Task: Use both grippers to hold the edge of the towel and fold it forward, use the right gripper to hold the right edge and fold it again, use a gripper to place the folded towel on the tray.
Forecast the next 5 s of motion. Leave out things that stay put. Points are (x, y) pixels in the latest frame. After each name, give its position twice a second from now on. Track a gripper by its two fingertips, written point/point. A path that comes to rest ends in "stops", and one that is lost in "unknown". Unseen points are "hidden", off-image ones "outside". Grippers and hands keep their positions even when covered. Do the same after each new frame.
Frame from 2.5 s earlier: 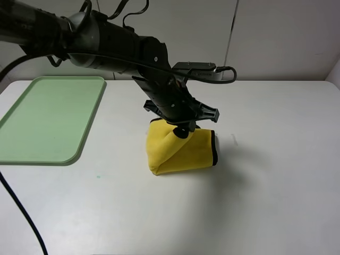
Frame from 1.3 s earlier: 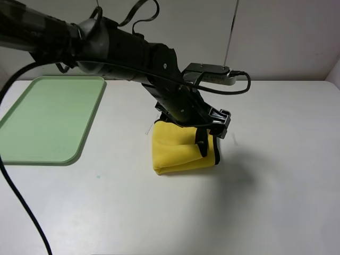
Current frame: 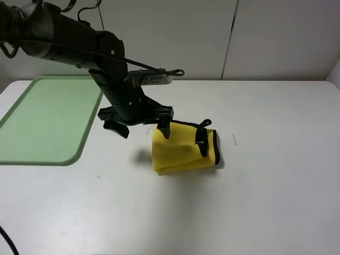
yellow towel with black trim: (184, 147) (184, 147) (184, 147) (184, 147) (184, 147) (184, 147) (183, 148) (177, 149) (156, 150) (122, 131) (86, 122)
left gripper: (126, 138)/(167, 139) (131, 143)/(171, 143) (136, 147)/(174, 147) (142, 147)/(178, 145) (147, 145)/(182, 144) (150, 145)/(182, 144) (161, 146)/(169, 147) (157, 145)/(161, 146) (137, 143)/(141, 143) (106, 122)/(111, 123) (71, 113)/(76, 114)

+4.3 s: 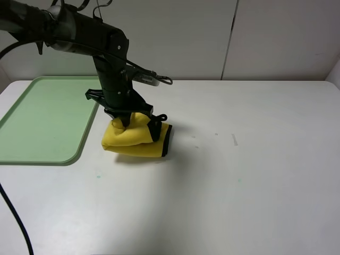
yellow towel with black trim: (138, 135) (102, 126) (72, 120) (60, 119) (48, 119) (49, 123) stops
left gripper: (122, 126)/(126, 126) (87, 117)/(91, 118) (56, 112)/(61, 112) (44, 111)/(49, 112) (31, 110)/(40, 112) (12, 106)/(54, 113) (3, 91)/(43, 97) (0, 81)/(37, 86) (0, 104)/(12, 106) outside outside

